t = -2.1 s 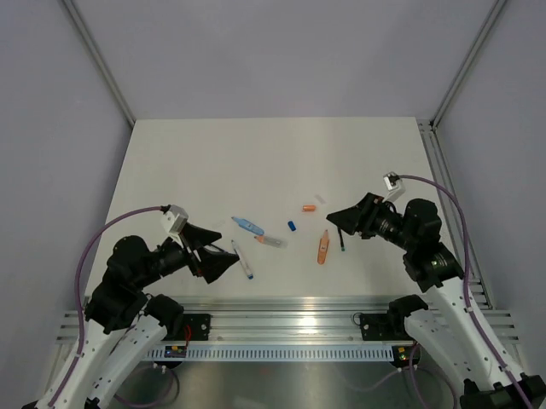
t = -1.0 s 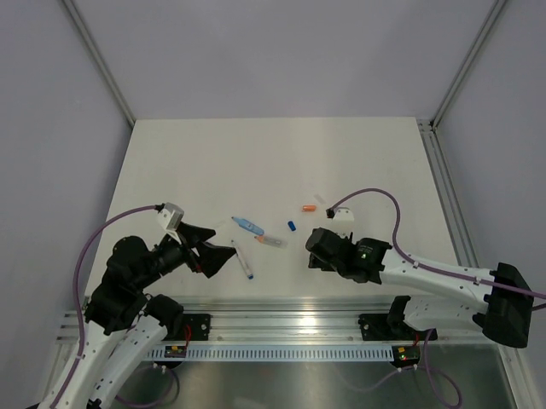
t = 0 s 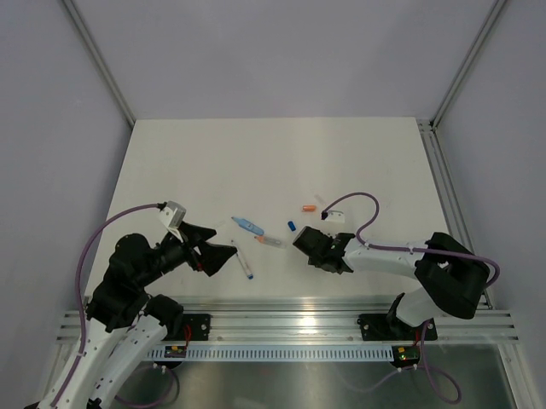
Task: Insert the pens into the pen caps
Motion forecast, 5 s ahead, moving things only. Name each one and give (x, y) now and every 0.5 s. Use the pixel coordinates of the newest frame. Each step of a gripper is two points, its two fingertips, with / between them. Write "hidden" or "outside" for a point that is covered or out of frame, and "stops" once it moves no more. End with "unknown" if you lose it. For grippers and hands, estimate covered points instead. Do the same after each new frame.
orange highlighter with swivel cap: hidden hidden hidden (304, 229) (297, 231) (296, 244) (294, 245) (294, 245) (291, 248) (288, 251) (286, 247)
robot's left gripper: (216, 231)/(236, 247) (216, 231)/(235, 246) (216, 231)/(236, 245) (236, 234)/(250, 240) (268, 246)/(278, 263) (273, 237)/(287, 255) (276, 239)/(287, 255) (279, 242)/(290, 260) (279, 241)/(290, 258) (286, 250)/(288, 253) (285, 251)/(287, 254)
robot's right gripper: (317, 256)/(328, 258) (316, 254)/(326, 256) (319, 256)/(325, 257) (305, 247)/(311, 247) (299, 244)/(304, 243) (299, 260)/(304, 259) (297, 261)/(302, 260) (299, 261)/(304, 260) (296, 265)/(301, 264) (292, 265)/(297, 265) (299, 253)/(304, 252)

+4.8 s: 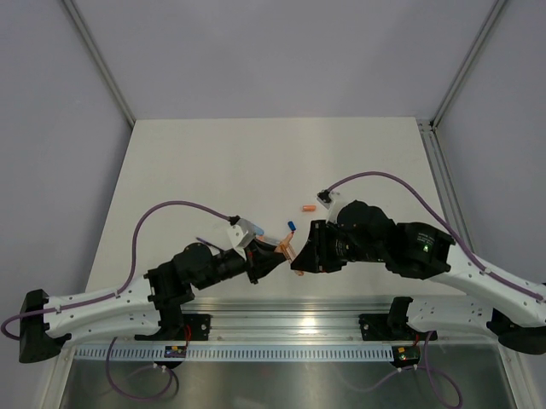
orange highlighter with swivel cap: (288, 251) (283, 243) (281, 243) (279, 244) (278, 246) (280, 250) (284, 255) (278, 261) (274, 263) (281, 257) (285, 254)
robot's left gripper: (286, 251)/(288, 254) (282, 250)/(284, 253) (282, 255)/(284, 258) (280, 256)/(282, 259) (280, 254)/(282, 257) (281, 257)/(283, 260) (286, 262)/(288, 264) (277, 271)/(279, 274) (276, 272)/(278, 274) (287, 265)/(289, 267) (296, 261)/(298, 263)
robot's right gripper: (294, 264)/(299, 263) (296, 240)/(302, 239) (289, 223)/(295, 222) (283, 221)/(289, 220) (280, 228)/(286, 227) (279, 235)/(285, 234) (286, 243)/(291, 243) (276, 254)/(281, 254) (273, 251)/(279, 252) (281, 240)/(287, 240) (283, 236)/(291, 236)

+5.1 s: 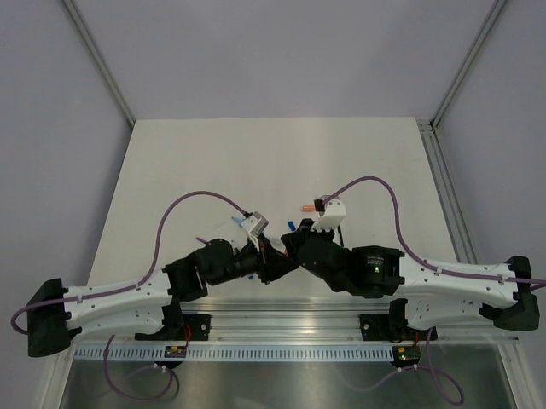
orange highlighter with swivel cap: (286, 254) hidden (294, 234) (328, 204) (360, 200) (361, 208) stops
robot's left gripper: (296, 261)/(298, 263) (281, 264)/(283, 266) (283, 248)/(294, 260) (259, 255)/(272, 276) (226, 250)/(241, 272) (213, 251)/(230, 273) (212, 252)/(230, 274) (208, 244)/(230, 260) (173, 233)/(201, 236) (170, 233)/(199, 234) (168, 232)/(196, 233)
robot's right gripper: (287, 236)/(291, 236) (275, 245)/(281, 246) (290, 217)/(295, 218) (340, 180)/(345, 182) (360, 193)/(365, 194) (359, 202)/(364, 203) (355, 200)/(366, 203) (312, 200)/(323, 199) (266, 233)/(273, 230) (246, 224)/(257, 218) (246, 230)/(256, 222)

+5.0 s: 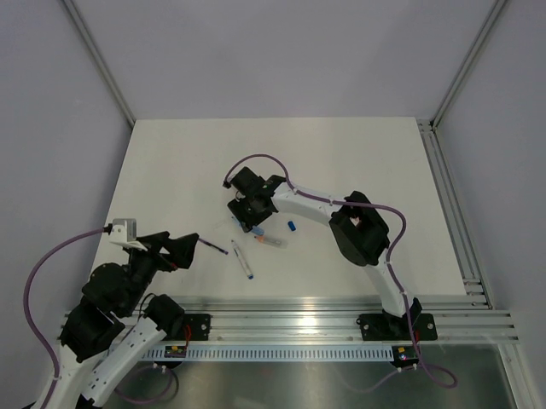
light blue highlighter with swivel cap: (248, 226) (250, 224) (256, 215) (255, 196) (264, 227) (263, 230) (262, 233) (259, 236) (259, 237) (268, 243) (273, 235)
robot's left gripper: (168, 232)/(196, 233) (168, 232)/(196, 233) (169, 231)/(196, 232) (189, 225)/(213, 226) (240, 218)/(254, 219) (252, 219)/(258, 220) (255, 219)/(261, 220) (256, 220)/(262, 221) (260, 217)/(260, 217) (268, 225)/(269, 225) (252, 218)/(270, 230)
robot's right gripper: (246, 231)/(257, 222) (251, 230)/(259, 224) (258, 220)/(262, 216) (260, 206)/(265, 203) (269, 243)/(274, 241) (265, 245)/(270, 242) (266, 244)/(272, 241) (262, 247)/(268, 244) (262, 248)/(268, 245) (275, 250)/(281, 247) (279, 236)/(285, 233)

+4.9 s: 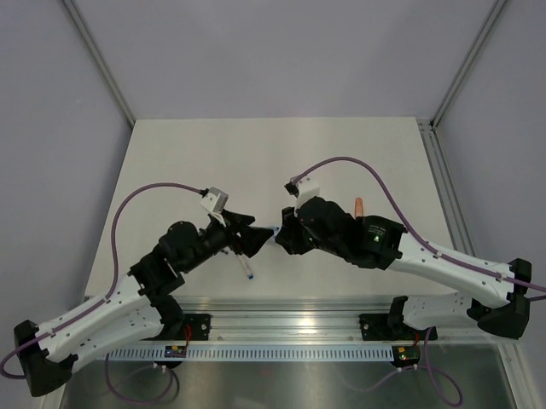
light blue highlighter with swivel cap: (273, 235) (271, 232) (275, 239) (276, 239) (278, 239) (276, 240) (273, 240) (271, 243) (268, 247) (264, 253) (252, 248)
robot's left gripper: (254, 218)/(272, 230) (251, 234)/(265, 247) (264, 238)/(275, 253) (273, 244)/(274, 246) (275, 245)/(276, 247) (277, 247)/(278, 249) (273, 247)/(275, 249) (272, 248)/(274, 250) (272, 248)/(273, 250) (268, 254)/(269, 256) (256, 252)/(258, 253)
robot's right gripper: (278, 237)/(284, 234) (278, 236)/(285, 234) (284, 244)/(290, 242) (282, 248)/(288, 246) (285, 238)/(291, 236) (275, 218)/(281, 216) (269, 218)/(275, 216) (268, 227)/(274, 225) (266, 234)/(272, 233) (262, 242)/(269, 242) (253, 242)/(259, 243)

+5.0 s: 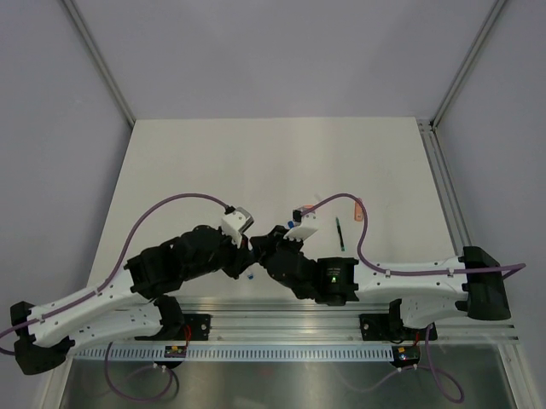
light blue highlighter with swivel cap: (251, 248) hidden (267, 236) (268, 236) (268, 239) (264, 245) (259, 239) (257, 215) (262, 201) (265, 202) (267, 204)
robot's left gripper: (255, 252)/(256, 254) (265, 253)/(267, 254) (269, 238)/(284, 249) (269, 238)/(279, 245) (270, 243)/(271, 244) (264, 250)/(265, 251) (260, 240)/(269, 245) (242, 235)/(263, 248) (207, 239)/(229, 253) (206, 243)/(228, 258) (205, 244)/(228, 259)
robot's right gripper: (252, 243)/(258, 243) (259, 237)/(265, 238) (259, 221)/(264, 221) (259, 223)/(264, 223) (267, 225)/(272, 225) (262, 235)/(268, 235) (260, 228)/(266, 229) (255, 196)/(261, 197) (257, 185)/(262, 185) (263, 193)/(269, 194) (266, 195)/(276, 196)

